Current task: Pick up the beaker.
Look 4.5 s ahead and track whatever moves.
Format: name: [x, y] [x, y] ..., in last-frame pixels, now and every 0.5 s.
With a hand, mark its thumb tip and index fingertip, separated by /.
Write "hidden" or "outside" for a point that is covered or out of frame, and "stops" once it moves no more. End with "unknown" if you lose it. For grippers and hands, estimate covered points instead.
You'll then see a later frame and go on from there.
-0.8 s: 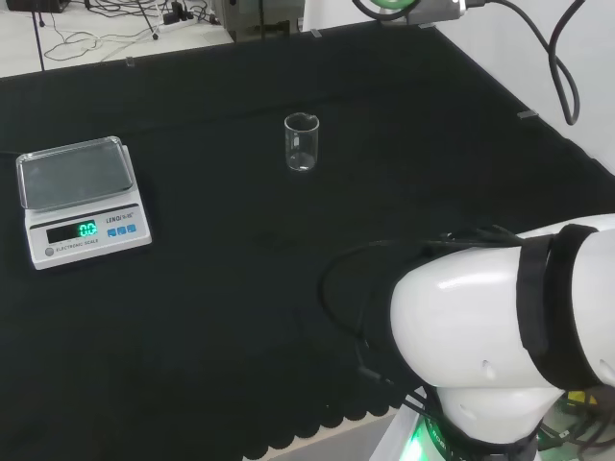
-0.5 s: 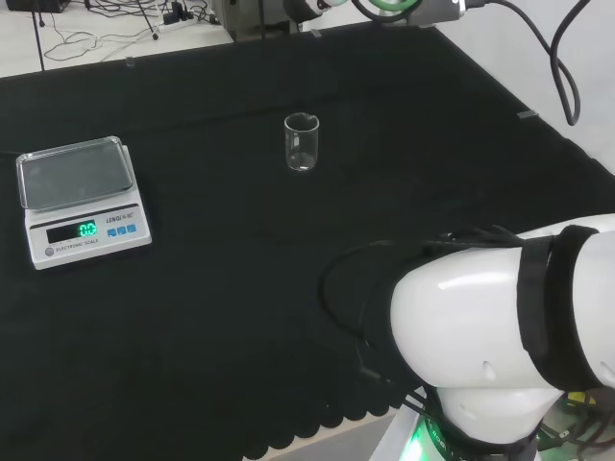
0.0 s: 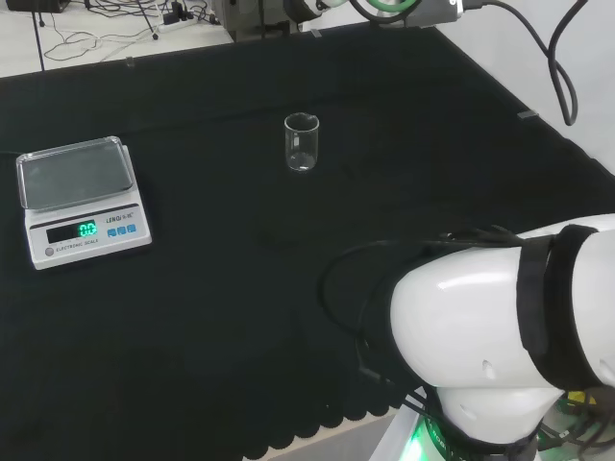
robot hand: [291, 14]/[351, 5] [291, 20]/[348, 10] [295, 35]/[346, 23] [305, 61]/[347, 46] [295, 84]/[336, 67] [284, 107]/[325, 87] [281, 117]/[320, 101] [282, 134]/[321, 116] [289, 153]/[321, 132] [297, 161]/[320, 137]

